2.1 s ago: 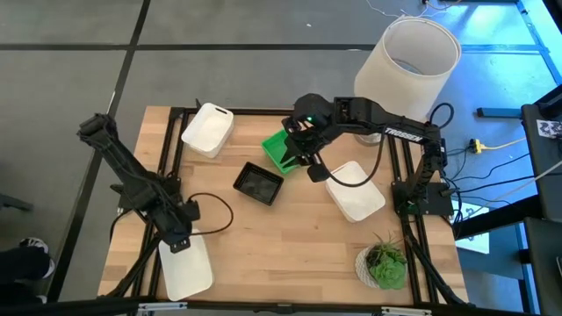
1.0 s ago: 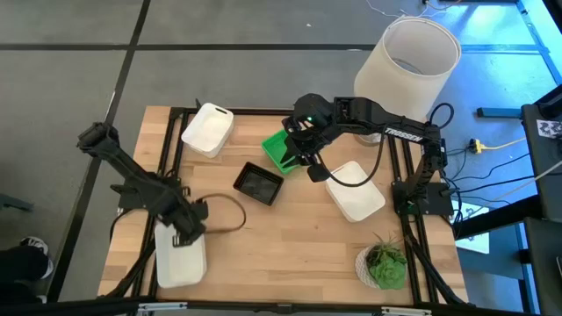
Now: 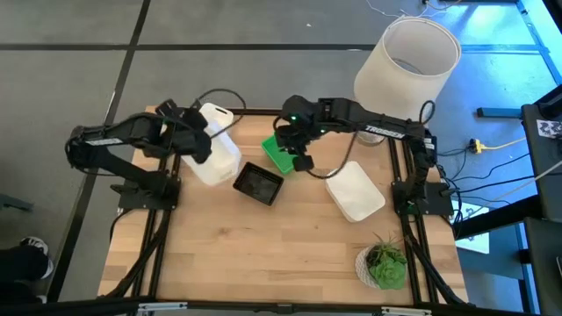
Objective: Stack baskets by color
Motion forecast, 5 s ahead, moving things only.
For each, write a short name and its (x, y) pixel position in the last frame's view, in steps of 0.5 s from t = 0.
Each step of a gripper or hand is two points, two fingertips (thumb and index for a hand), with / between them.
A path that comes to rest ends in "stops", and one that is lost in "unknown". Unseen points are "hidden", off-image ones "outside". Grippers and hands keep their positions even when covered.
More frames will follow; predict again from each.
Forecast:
white plastic basket: (211, 154) (204, 127) (198, 100) (194, 96) (193, 108) (192, 119) (193, 122) (194, 124) (195, 129) (198, 140) (199, 151)
white plastic basket: (207, 130) (207, 130) (207, 130) (207, 130) (207, 130) (207, 130) (206, 132) (205, 134) (203, 137) (202, 149) (200, 157)
human hand: outside outside outside outside outside (128, 311)/(149, 298) (137, 303)/(157, 294) (145, 296)/(164, 289) (153, 292)/(171, 287) (156, 302)/(172, 298) (159, 309)/(174, 303)
robot's left gripper: (197, 121)/(197, 121) (182, 92)/(182, 92) (165, 71)/(165, 71) (174, 81)/(174, 81) (197, 93)/(197, 93) (204, 88)/(204, 88) (215, 99)/(215, 99) (212, 96)/(212, 96) (212, 110)/(212, 110) (214, 123)/(214, 123) (213, 131)/(213, 131)
robot's right gripper: (280, 152)/(279, 148) (239, 133)/(239, 129) (221, 138)/(221, 135) (219, 139)/(219, 136) (235, 130)/(235, 126) (244, 129)/(244, 125) (248, 132)/(247, 128) stops

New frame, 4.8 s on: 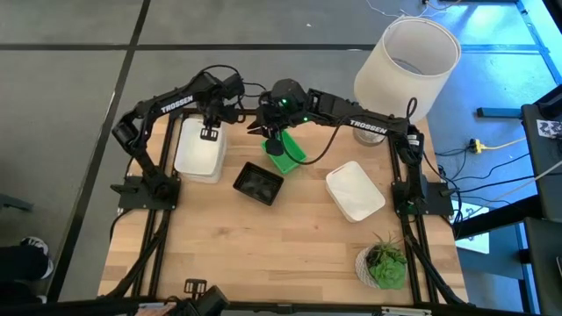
robot's right gripper: (248, 133)/(248, 129) (248, 133)/(248, 129) (250, 133)/(250, 129) (293, 139)/(292, 136) (322, 159)/(321, 156) (330, 169)/(330, 169) (330, 172)/(329, 169) (330, 169)/(330, 168) (332, 174)/(332, 174) (336, 172)/(335, 168) (339, 171)/(338, 167)

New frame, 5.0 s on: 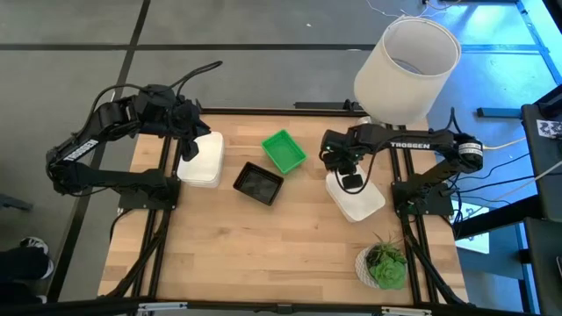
white plastic basket: (355, 191) (355, 191) (355, 191) (354, 192) (339, 197) (317, 209) (296, 220) (283, 230) (282, 238) stops
robot's left gripper: (210, 129)/(211, 131) (210, 129)/(211, 131) (210, 128)/(211, 131) (210, 128)/(211, 131) (210, 128)/(211, 131) (210, 128)/(211, 131) (210, 129)/(211, 131) (210, 129)/(211, 132) (210, 131)/(211, 134) (211, 133)/(211, 136) (210, 160)/(209, 163)
robot's right gripper: (339, 171)/(338, 167) (337, 171)/(335, 167) (335, 174)/(334, 170) (332, 177)/(331, 174) (318, 178)/(318, 178) (298, 193)/(298, 193) (299, 204)/(299, 204) (308, 224)/(308, 224) (304, 227)/(306, 226) (301, 222)/(306, 221) (302, 198)/(306, 196)

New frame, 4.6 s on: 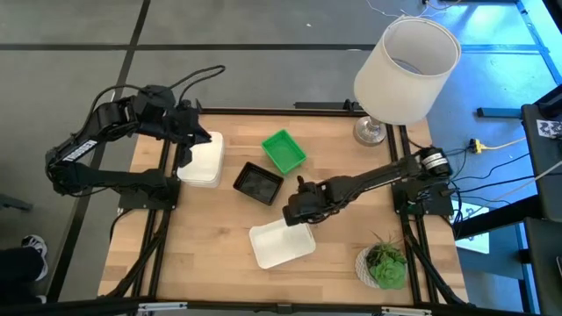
white plastic basket: (282, 240) (282, 240) (282, 240) (282, 240) (282, 240) (282, 240) (282, 240) (283, 239) (281, 239) (276, 238) (274, 225)
robot's left gripper: (211, 137)/(211, 140) (211, 162)/(209, 164) (232, 172)/(230, 175) (246, 193)/(245, 195) (245, 202)/(242, 206) (249, 228)/(245, 230) (254, 245)/(250, 247) (256, 244)/(252, 246) (254, 241)/(250, 243) (248, 242)/(248, 242) (247, 223)/(247, 223)
robot's right gripper: (300, 219)/(305, 218) (305, 192)/(309, 190) (328, 174)/(331, 170) (338, 170)/(340, 166) (338, 173)/(340, 168) (338, 174)/(340, 170) (339, 181)/(340, 176) stops

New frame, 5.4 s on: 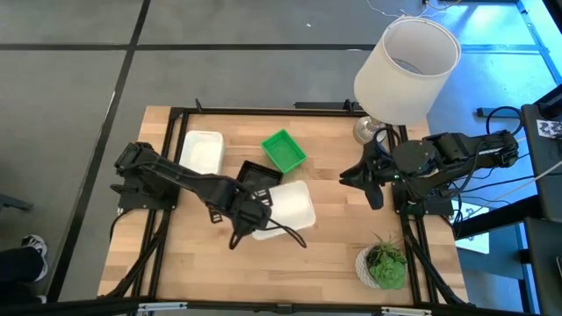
white plastic basket: (280, 210) (285, 181) (287, 171) (287, 169) (287, 168) (286, 169) (284, 174) (279, 183) (273, 175) (275, 170) (279, 171)
robot's left gripper: (249, 207)/(249, 207) (255, 178)/(255, 178) (256, 169)/(256, 169) (256, 169)/(256, 169) (257, 169)/(257, 169) (258, 172)/(258, 172) (252, 168)/(252, 168) (246, 172)/(246, 172) (239, 166)/(239, 166) (246, 169)/(246, 169) (247, 172)/(247, 172)
robot's right gripper: (339, 183)/(340, 178) (332, 184)/(333, 179) (326, 174)/(327, 171) (316, 169)/(321, 160) (308, 159)/(316, 149) (307, 153)/(314, 144) (306, 158)/(310, 151) (303, 160)/(308, 150) (303, 190)/(303, 178) (298, 198)/(298, 187) (298, 192)/(297, 182)

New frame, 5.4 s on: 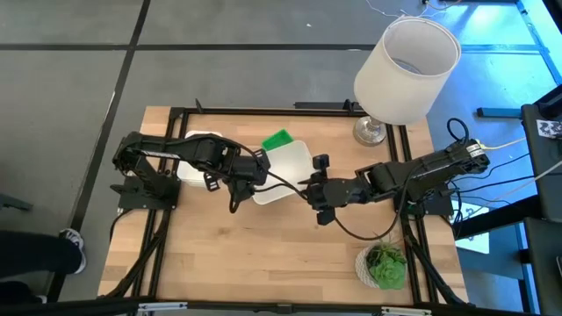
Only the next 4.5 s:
white plastic basket: (280, 172) (281, 172) (283, 171) (286, 168) (282, 167) (286, 164) (283, 161) (265, 170) (267, 206) (275, 224)
robot's left gripper: (247, 173)/(247, 173) (249, 173)/(249, 173) (256, 173)/(253, 175) (259, 159)/(255, 162) (258, 153)/(255, 156) (250, 174)/(246, 176) (238, 161)/(235, 165) (217, 156)/(215, 161) (208, 152)/(206, 157) (209, 153)/(207, 158)
robot's right gripper: (299, 190)/(298, 183) (299, 189)/(299, 189) (299, 189)/(299, 189) (299, 188)/(299, 188) (298, 188)/(298, 188) (298, 189)/(298, 189) (291, 183)/(291, 183) (266, 185)/(266, 185) (273, 228)/(273, 228) (277, 242)/(277, 242)

